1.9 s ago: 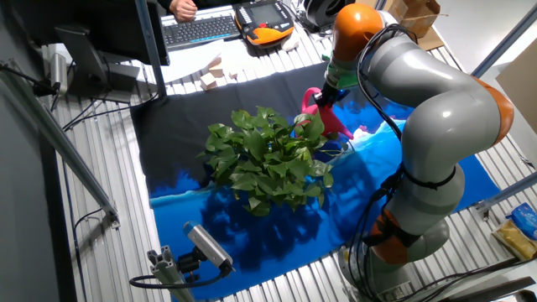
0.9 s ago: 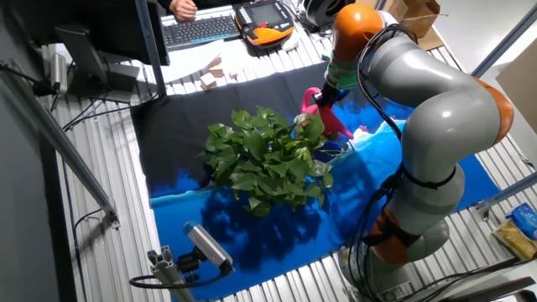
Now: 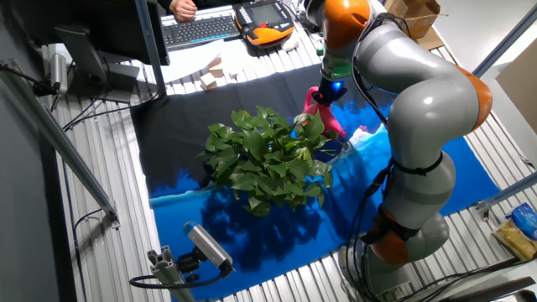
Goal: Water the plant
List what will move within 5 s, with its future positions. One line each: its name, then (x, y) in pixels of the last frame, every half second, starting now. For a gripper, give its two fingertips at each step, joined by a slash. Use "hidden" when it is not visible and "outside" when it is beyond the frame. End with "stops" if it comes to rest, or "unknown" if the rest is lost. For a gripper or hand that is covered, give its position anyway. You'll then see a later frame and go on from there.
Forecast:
gripper: (323, 108)/(324, 108) (325, 105)/(325, 105) (326, 100)/(327, 100) (328, 96)/(329, 96) stops

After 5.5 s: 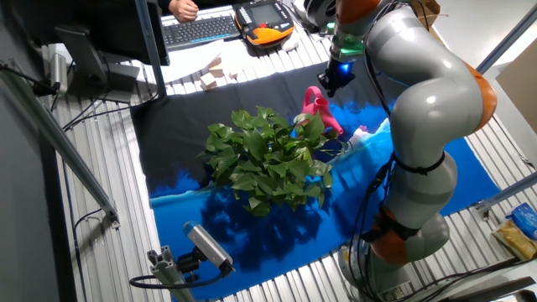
gripper: (327, 95)/(330, 95) (316, 88)/(334, 87) (312, 85)/(334, 85) (309, 84)/(331, 84) (307, 84)/(329, 84) (307, 83)/(329, 84) (306, 83)/(328, 84) stops

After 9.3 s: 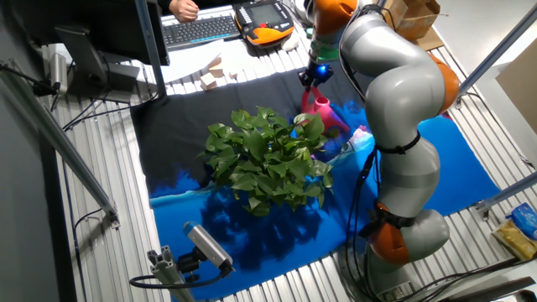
pink watering can: (320, 117) (324, 113) (328, 112) (333, 112) (333, 112) (332, 113) (332, 113) (332, 114) (333, 116) stops
gripper: (301, 89)/(318, 87) (305, 85)/(322, 84) (312, 81)/(330, 81) (321, 79)/(340, 79) (328, 79)/(346, 81) (330, 78)/(348, 82) (333, 77)/(350, 84) (335, 78)/(352, 84) (338, 78)/(355, 85) stops

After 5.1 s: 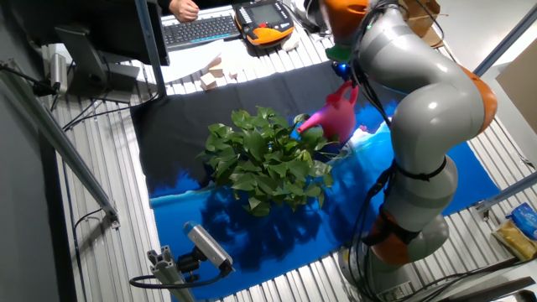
pink watering can: (336, 117) (335, 117) (335, 116) (335, 116) (339, 116) (344, 117) (347, 117) (350, 118) stops
gripper: (341, 80)/(358, 87) (341, 80)/(358, 87) (340, 80)/(357, 88) (340, 80)/(358, 87) (345, 79)/(362, 86) (351, 78)/(367, 87) (353, 79)/(368, 87) (355, 80)/(370, 89) (357, 82)/(371, 90) stops

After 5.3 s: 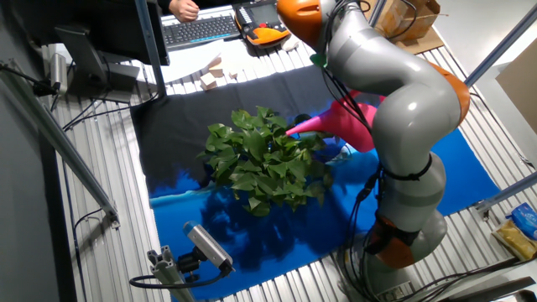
pink watering can: (353, 121) (353, 122) (353, 122) (353, 122) (352, 122) (349, 123) (346, 126) (342, 129) (341, 133) (341, 136) (340, 138)
gripper: (359, 84)/(372, 92) (360, 84)/(372, 92) (359, 84)/(373, 92) (357, 83)/(374, 91) (353, 82)/(372, 88) (348, 84)/(367, 90) (341, 88)/(360, 92) (337, 94)/(355, 96) (332, 99)/(350, 99) (331, 101)/(349, 100) (328, 106)/(346, 105)

